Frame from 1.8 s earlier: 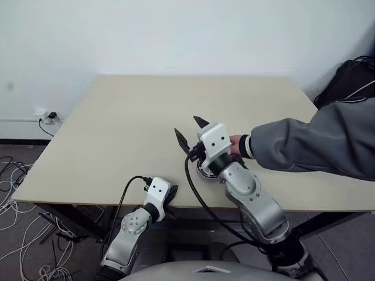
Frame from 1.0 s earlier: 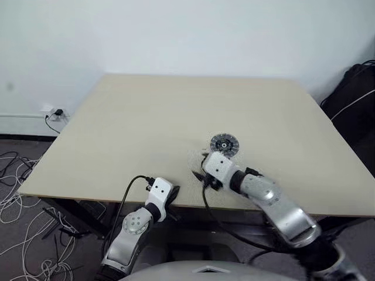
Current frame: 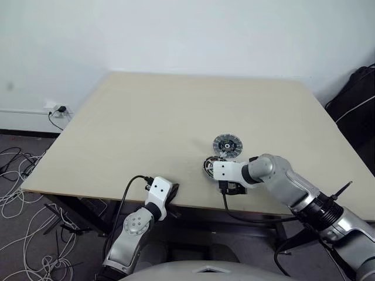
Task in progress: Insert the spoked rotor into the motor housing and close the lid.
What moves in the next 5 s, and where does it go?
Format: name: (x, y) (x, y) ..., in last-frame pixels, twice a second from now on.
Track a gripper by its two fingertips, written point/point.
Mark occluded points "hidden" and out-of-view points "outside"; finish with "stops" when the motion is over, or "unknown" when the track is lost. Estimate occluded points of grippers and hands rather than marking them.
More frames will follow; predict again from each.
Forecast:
round motor housing with spoked rotor: (216, 168) (216, 168) (214, 168) (208, 170) (199, 166) stops
round gray motor lid: (227, 146) (227, 146) (225, 146) (229, 155) hidden hidden (218, 169) (219, 167) (218, 164) (211, 160) (203, 159)
right gripper: (220, 183)/(223, 161) (220, 179)/(223, 158) (222, 164)/(224, 156) (219, 167)/(223, 161) (213, 167)/(218, 162) (193, 167)/(197, 164) (211, 140)/(216, 138) (233, 164)/(238, 160) (215, 170)/(220, 165) (207, 167)/(212, 163) (200, 166)/(204, 163)

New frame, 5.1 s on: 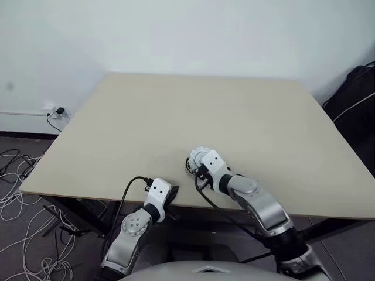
right gripper: (199, 166)/(203, 163) (189, 159)/(193, 157) (198, 161)/(202, 160) (196, 163)/(199, 162) (196, 165)/(200, 164) (193, 169)/(197, 166) stops

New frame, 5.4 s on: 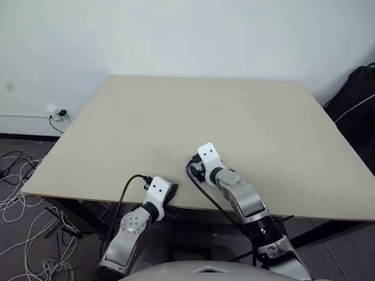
left gripper: (175, 184)/(178, 184) (174, 183)/(177, 184) (174, 184)/(177, 185) (173, 185)/(176, 186) (173, 186)/(176, 186) (171, 179)/(174, 180) (168, 164)/(170, 165) (174, 157)/(177, 158) (185, 161)/(187, 162) (188, 161)/(190, 162) (191, 161)/(194, 163)

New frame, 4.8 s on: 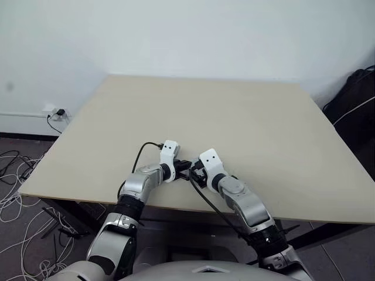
round motor housing with spoked rotor: (200, 171) (204, 174) (202, 178) (201, 180) (200, 180) (200, 179) (198, 178) (197, 178) (196, 178) (195, 178) (193, 178)
round gray motor lid: (200, 169) (204, 172) (203, 174) (201, 177) (200, 177) (200, 176) (198, 175) (197, 175) (196, 175) (195, 175) (193, 175)
left gripper: (190, 162)/(192, 163) (194, 161)/(196, 163) (187, 156)/(189, 158) (181, 153)/(183, 154) (185, 159)/(187, 160) (190, 169)/(191, 171) (188, 171)/(189, 173) (186, 170)/(187, 173) (185, 170)/(185, 172) stops
right gripper: (192, 171)/(197, 168) (199, 176)/(204, 173) (207, 185)/(210, 183) (213, 192)/(215, 192) (214, 189)/(216, 188) (216, 182)/(218, 180) (217, 176)/(218, 173) (214, 175)/(212, 168) (207, 178)/(203, 169) (203, 181)/(197, 171) (200, 183)/(195, 171)

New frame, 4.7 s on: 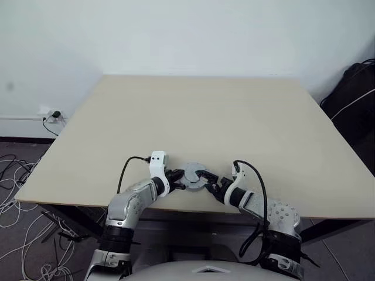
round motor housing with spoked rotor: (193, 178) (192, 178) (192, 176) (191, 177) (193, 179) (193, 178) (192, 177) (191, 177) (192, 165) (192, 156) (187, 165)
round gray motor lid: (193, 175) (192, 175) (192, 173) (191, 174) (193, 176) (193, 175) (192, 174) (191, 173) (192, 161) (192, 152) (187, 162)
left gripper: (183, 170)/(184, 172) (182, 169)/(183, 172) (181, 170)/(182, 172) (180, 170)/(180, 172) (182, 169)/(183, 172) (181, 169)/(182, 171) (181, 168)/(182, 170) (176, 161)/(178, 163) (159, 165)/(160, 169) (170, 170)/(169, 175) (175, 168)/(173, 175)
right gripper: (202, 183)/(196, 172) (199, 183)/(194, 171) (204, 181)/(201, 173) (203, 183)/(200, 176) (196, 184)/(191, 174) (198, 185)/(193, 175) (199, 185)/(194, 176) (200, 186)/(196, 178) (201, 175)/(199, 166) (202, 167)/(199, 157) (198, 176)/(195, 166)

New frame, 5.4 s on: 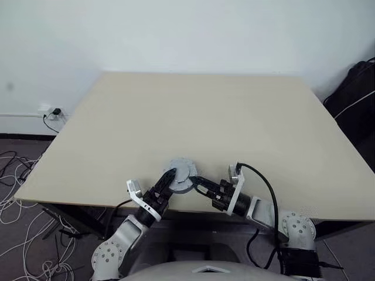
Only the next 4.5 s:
round motor housing with spoked rotor: (180, 177) (177, 181) (175, 181) (165, 168) (155, 156) (166, 145) (160, 150) (155, 157) (156, 155) (159, 154)
round gray motor lid: (180, 174) (177, 178) (175, 177) (165, 165) (155, 153) (166, 142) (160, 147) (155, 154) (156, 152) (159, 151)
left gripper: (176, 168)/(174, 177) (180, 170)/(178, 179) (178, 170)/(176, 178) (168, 158)/(166, 166) (157, 146)/(156, 153) (168, 136)/(167, 144) (166, 137)/(165, 148) (154, 153)/(157, 160) (123, 166)/(144, 166) (118, 163)/(142, 159)
right gripper: (194, 186)/(189, 177) (192, 190)/(186, 181) (192, 186)/(187, 177) (194, 173)/(201, 167) (196, 160)/(214, 158) (199, 164)/(220, 161) (199, 166)/(220, 163) (198, 167)/(219, 165) (200, 166)/(220, 164) (212, 164)/(234, 166)

